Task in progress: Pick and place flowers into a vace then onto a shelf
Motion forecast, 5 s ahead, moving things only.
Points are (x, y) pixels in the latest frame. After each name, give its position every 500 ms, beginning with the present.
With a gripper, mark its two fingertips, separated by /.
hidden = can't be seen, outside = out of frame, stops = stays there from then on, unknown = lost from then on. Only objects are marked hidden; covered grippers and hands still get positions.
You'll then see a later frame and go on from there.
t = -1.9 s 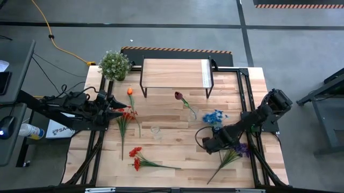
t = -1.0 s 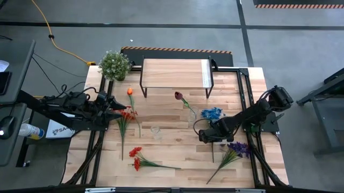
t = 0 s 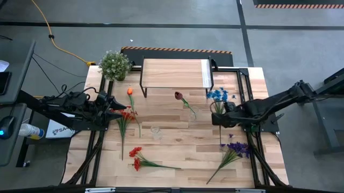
blue flower bunch: (219, 108) (221, 93) (223, 78) (228, 72) (232, 72) (229, 73) (217, 77) (209, 80) (210, 81) (212, 83) (210, 84)
robot's right gripper: (218, 122)/(219, 122) (211, 109)/(212, 109) (210, 94)/(210, 93) (212, 93)/(212, 93) (214, 93)/(214, 93) (214, 92)/(214, 91) (206, 93)/(206, 92) (201, 96)/(201, 96) (201, 97)/(201, 97) stops

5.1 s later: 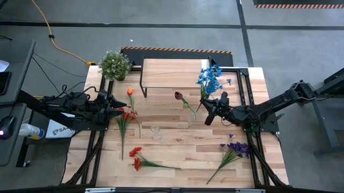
blue flower bunch: (209, 85) (204, 88) (202, 90) (199, 95) (196, 99) (193, 102) stops
robot's right gripper: (200, 100)/(200, 100) (196, 103)/(196, 102) (194, 105)/(195, 104) (193, 108)/(195, 105) (193, 109)/(195, 106) (194, 114)/(196, 110) (204, 115)/(204, 111) (211, 126)/(209, 123) (217, 124)/(214, 120) (232, 124)/(227, 117) (226, 135)/(223, 128)

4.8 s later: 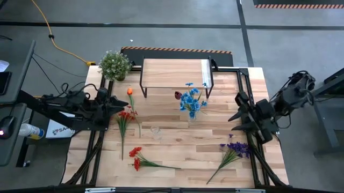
robot's right gripper: (231, 129)/(227, 122) (219, 150)/(215, 144) (223, 156)/(221, 149) (223, 155)/(220, 149) (224, 157)/(221, 152) (223, 166)/(219, 161) (223, 169)/(220, 164) (228, 163)/(225, 158) (221, 169)/(218, 165) (220, 170)/(218, 165) (223, 170)/(220, 166)

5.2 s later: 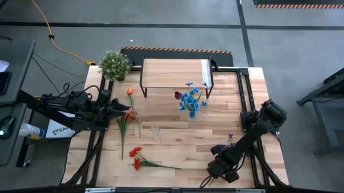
purple flower bunch: (231, 156) (233, 156) (227, 147) (220, 130) (216, 112) (214, 90) (211, 66) (198, 54) (178, 52) (157, 56) (154, 61)
robot's left gripper: (129, 109)/(125, 114) (129, 108)/(125, 114) (130, 107)/(125, 112) (130, 108)/(125, 111) (129, 106)/(122, 109) (128, 104)/(120, 107) (126, 99)/(118, 100) (125, 95)/(116, 95) (124, 91)/(114, 91) (130, 91)/(121, 91) (142, 92)/(137, 94)
robot's right gripper: (225, 169)/(222, 165) (225, 164)/(224, 163) (217, 149)/(217, 149) (208, 134)/(208, 134) (202, 122)/(202, 122) (200, 97)/(200, 97) (196, 74)/(196, 74) (182, 68)/(182, 68) (163, 70)/(163, 70) (148, 74)/(148, 74) (146, 79)/(146, 79)

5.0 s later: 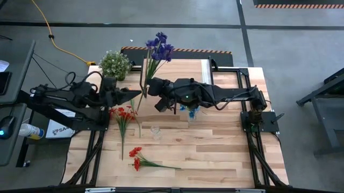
purple flower bunch: (154, 61) (153, 66) (153, 69) (153, 70) (153, 71) (150, 74) (148, 75) (149, 76) (147, 73) (144, 68) (142, 67)
robot's left gripper: (142, 92)/(137, 94) (147, 97)/(144, 99) (148, 98)/(145, 101) (147, 99)/(145, 100) (146, 99)/(146, 100) (146, 100)/(145, 101) (146, 102)/(146, 103) (146, 102)/(146, 103) (146, 99)/(146, 99) (145, 95)/(145, 96) (144, 96)/(144, 97)
robot's right gripper: (146, 79)/(146, 79) (145, 87)/(145, 87) (145, 90)/(145, 90) (146, 91)/(146, 91) (146, 91)/(146, 91) (143, 95)/(143, 95) (142, 94)/(142, 94) (147, 89)/(145, 89) (150, 104)/(147, 102) (151, 122)/(150, 119) (149, 134)/(149, 130)

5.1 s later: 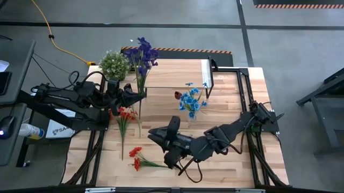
purple flower bunch: (141, 67) (139, 73) (131, 77) (120, 76) (127, 77) (129, 76) (130, 79) (133, 83) (145, 77) (184, 60) (218, 54)
robot's left gripper: (144, 96)/(144, 97) (141, 104)/(139, 105) (134, 107)/(132, 109) (129, 107)/(128, 109) (138, 107)/(136, 109) (138, 105)/(137, 107) (139, 106)/(138, 108) (139, 107)/(137, 109) (140, 105)/(130, 115) stops
robot's right gripper: (149, 134)/(149, 129) (144, 121)/(145, 115) (144, 108)/(145, 101) (141, 97)/(142, 91) (137, 95)/(137, 89) (134, 101)/(134, 95) (132, 103)/(132, 100) (132, 102)/(132, 101) (137, 95)/(137, 94) (171, 77)/(171, 77) (204, 71)/(204, 71)

